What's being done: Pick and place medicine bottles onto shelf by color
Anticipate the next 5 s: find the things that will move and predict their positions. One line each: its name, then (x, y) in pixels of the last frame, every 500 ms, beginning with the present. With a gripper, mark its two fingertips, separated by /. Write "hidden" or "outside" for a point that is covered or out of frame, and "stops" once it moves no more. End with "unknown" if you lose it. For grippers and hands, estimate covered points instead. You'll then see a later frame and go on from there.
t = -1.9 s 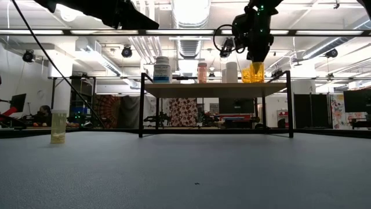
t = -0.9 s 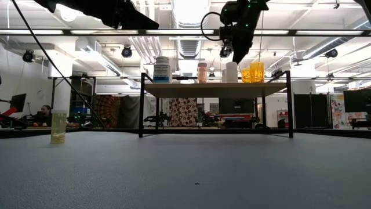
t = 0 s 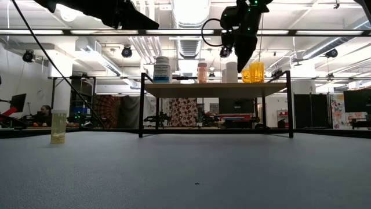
robot's left gripper: (158, 27)/(158, 27) (158, 27)/(158, 27) (158, 27)/(158, 27) (158, 27)/(158, 27) (159, 35)/(159, 35) (142, 61)/(142, 61) (75, 91)/(75, 91) (58, 99)/(59, 99) (58, 103)/(69, 103) (54, 110)/(67, 112) (56, 111)/(61, 112)
robot's right gripper: (238, 71)/(238, 71) (239, 72)/(239, 72) (236, 51)/(236, 51) (243, 19)/(243, 19) (257, 27)/(257, 27) (264, 34)/(264, 34) (265, 31)/(265, 31) (265, 31)/(265, 31) (265, 32)/(265, 32) (266, 32)/(266, 32) (267, 35)/(267, 35)

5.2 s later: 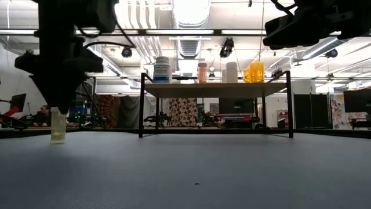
small pale yellow vial: (59, 125) hidden hidden hidden hidden (188, 64) (189, 75) (187, 78) (187, 79) stops
robot's left gripper: (56, 110)/(62, 111) (117, 55)/(120, 46) outside outside (192, 26)/(195, 26) (186, 56)/(186, 58) (187, 68)/(187, 69) (185, 70)/(185, 71) (186, 71)/(186, 72) (186, 76)/(186, 77) (184, 73)/(185, 75)
robot's right gripper: (267, 36)/(267, 36) (282, 41)/(282, 41) (288, 28)/(288, 28) stops

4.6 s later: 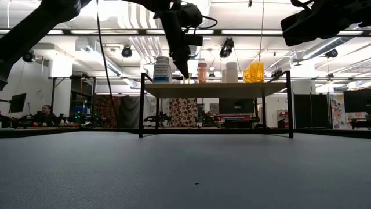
robot's left gripper: (185, 76)/(186, 78) (184, 73)/(184, 75) (191, 49)/(193, 50) (213, 15)/(212, 13) outside outside (159, 5)/(158, 5) (155, 12)/(154, 13) (154, 14)/(153, 16) stops
robot's right gripper: (288, 28)/(288, 28) (288, 28)/(288, 28) (278, 28)/(278, 28) (265, 29)/(265, 29) (257, 33)/(257, 33) (225, 27)/(225, 27) (195, 41)/(195, 41) (187, 62)/(187, 62) (187, 73)/(187, 73) (184, 67)/(184, 67) (185, 72)/(185, 72)

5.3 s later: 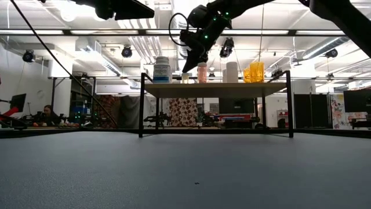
small pale yellow vial: (185, 81) (187, 80) (191, 80) (194, 80) (197, 80) (200, 80) hidden hidden hidden hidden hidden
robot's right gripper: (185, 72)/(185, 72) (187, 73)/(187, 73) (190, 75)/(190, 75) (194, 76)/(194, 76) (197, 77)/(197, 77) (198, 76)/(198, 76) (199, 76)/(199, 76) (199, 75)/(199, 75) (198, 73)/(198, 73) (204, 48)/(204, 48) (218, 28)/(218, 28)

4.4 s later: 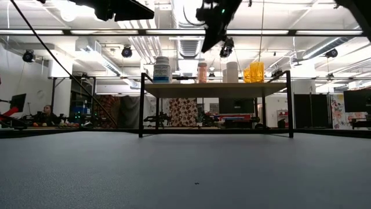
robot's left gripper: (153, 15)/(153, 17) (154, 13)/(154, 15) (155, 8)/(155, 8) (154, 12)/(155, 9) (154, 7)/(156, 4) stops
robot's right gripper: (202, 53)/(202, 53) (215, 32)/(215, 32) (233, 21)/(233, 21) (239, 21)/(239, 21) (220, 26)/(220, 26) (211, 53)/(211, 53) (210, 70)/(210, 70) (208, 77)/(208, 77) (207, 76)/(207, 76) (204, 74)/(204, 74) (207, 71)/(207, 71)

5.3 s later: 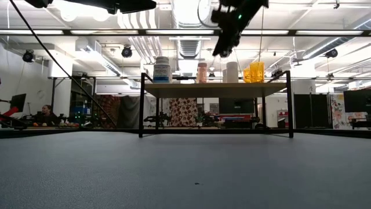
robot's left gripper: (154, 7)/(155, 6) (147, 5)/(147, 3) (122, 15)/(120, 12) (110, 23)/(107, 19) (102, 26)/(99, 21) (97, 40)/(94, 36) (99, 48)/(95, 41) (100, 54)/(96, 48) (101, 60)/(97, 55) (101, 65)/(98, 60) (101, 69)/(98, 65)
robot's right gripper: (213, 55)/(213, 55) (230, 23)/(230, 23) (263, 21)/(263, 21) (286, 24)/(286, 24) (297, 29)/(297, 29) (299, 42)/(299, 42) stops

